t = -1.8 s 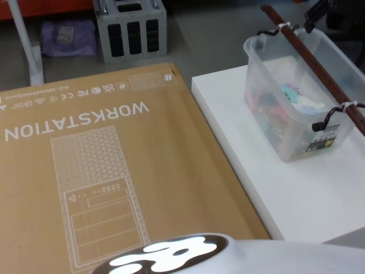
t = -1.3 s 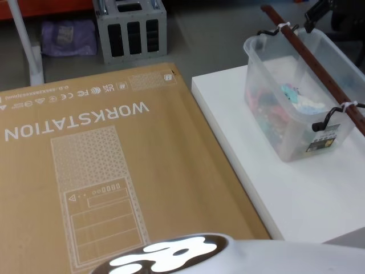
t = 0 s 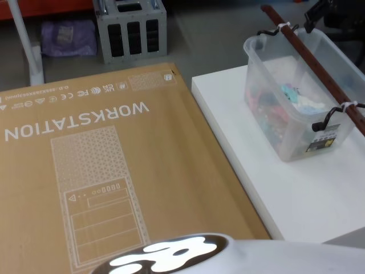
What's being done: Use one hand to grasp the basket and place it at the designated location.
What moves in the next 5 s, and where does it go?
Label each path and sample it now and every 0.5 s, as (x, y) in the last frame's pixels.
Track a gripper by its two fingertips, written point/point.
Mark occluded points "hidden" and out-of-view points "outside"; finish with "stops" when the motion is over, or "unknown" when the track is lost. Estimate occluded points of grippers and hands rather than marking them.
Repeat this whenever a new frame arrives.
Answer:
clear plastic basket with wooden handle: (305, 93) (305, 93) (305, 93) (305, 93) (305, 93) (305, 93) (305, 93) (304, 93) (304, 92) (304, 87) (304, 79)
black two-finger gripper: (309, 31)/(340, 28) (304, 42)/(338, 38) (301, 55)/(335, 51) (299, 66)/(334, 62) (299, 71)/(333, 67) (298, 75)/(332, 71) (299, 76)/(327, 72) (306, 75)/(323, 70) (310, 73)/(322, 68) (311, 67)/(323, 61) (311, 57)/(323, 52)

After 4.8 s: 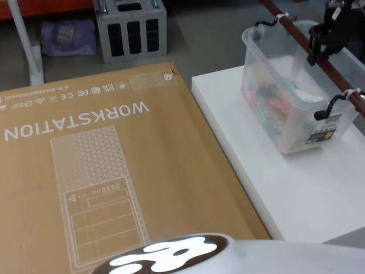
clear plastic basket with wooden handle: (305, 84) (303, 71) (301, 59) (295, 47) (281, 46) (256, 55) (237, 63) (218, 72) (201, 81) (192, 83) (187, 99)
black two-finger gripper: (311, 63)/(323, 58) (311, 49)/(323, 43) (310, 34)/(322, 29) (303, 21)/(316, 15) (287, 18)/(299, 12) (264, 28)/(274, 20) (246, 37)/(255, 28) (228, 46)/(235, 36) (212, 55)/(218, 44) (204, 59)/(209, 47) (198, 75)/(201, 62)

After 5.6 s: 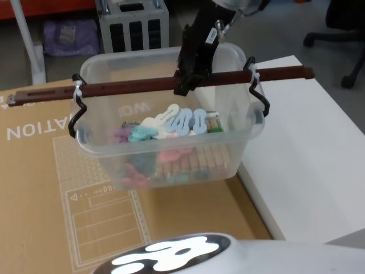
clear plastic basket with wooden handle: (168, 117) (160, 128) (151, 147) (142, 164) (138, 176) (141, 182) (144, 186) stops
black two-finger gripper: (180, 94)/(181, 80) (173, 107)/(173, 93) (165, 126)/(164, 112) (156, 144)/(154, 130) (152, 158)/(149, 144) (154, 164)/(151, 150) (159, 167)/(156, 153) (161, 169)/(159, 154) (166, 171)/(160, 149) (167, 168)/(160, 135) (166, 150)/(160, 112)

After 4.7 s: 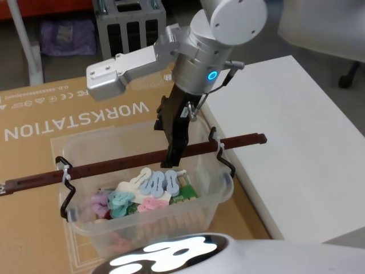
black two-finger gripper: (167, 166)/(159, 128) (166, 139)/(161, 102) (170, 119)/(166, 81) (171, 126)/(166, 87) (172, 132)/(166, 92) (171, 144)/(164, 103) (165, 168)/(155, 127) (157, 174)/(146, 132) (150, 175)/(139, 134) (147, 180)/(135, 139) (151, 184)/(140, 142)

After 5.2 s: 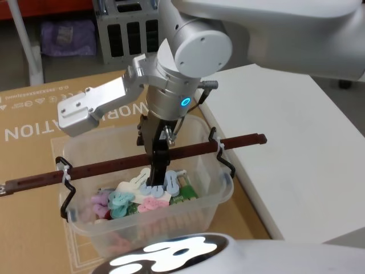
clear plastic basket with wooden handle: (145, 186) (145, 186) (145, 186) (145, 185) (143, 182) (142, 180) (151, 153) (159, 125) (168, 98) (180, 76) (199, 58)
black two-finger gripper: (153, 185)/(142, 144) (156, 185)/(144, 146) (155, 181)/(146, 151) (153, 171)/(150, 154) (151, 168)/(148, 152) (149, 166)/(147, 150) (158, 136)/(159, 122) (167, 107)/(170, 93) (176, 77)/(181, 65) (188, 55)/(194, 44) (206, 34)/(214, 25)

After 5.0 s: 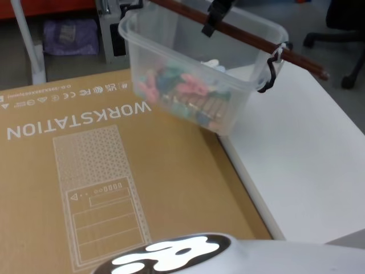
clear plastic basket with wooden handle: (199, 58) (238, 46) (265, 48) (287, 53) (310, 59) (308, 67) (305, 76) (307, 82) (307, 87) stops
black two-finger gripper: (206, 34)/(214, 25) (242, 20)/(251, 11) (267, 20)/(277, 13) (289, 25)/(299, 18) (311, 30)/(322, 24) (308, 39)/(320, 33) (305, 49)/(317, 44) (307, 56)/(319, 51) (308, 64)/(320, 58) (307, 67)/(319, 61) (303, 68)/(321, 58)

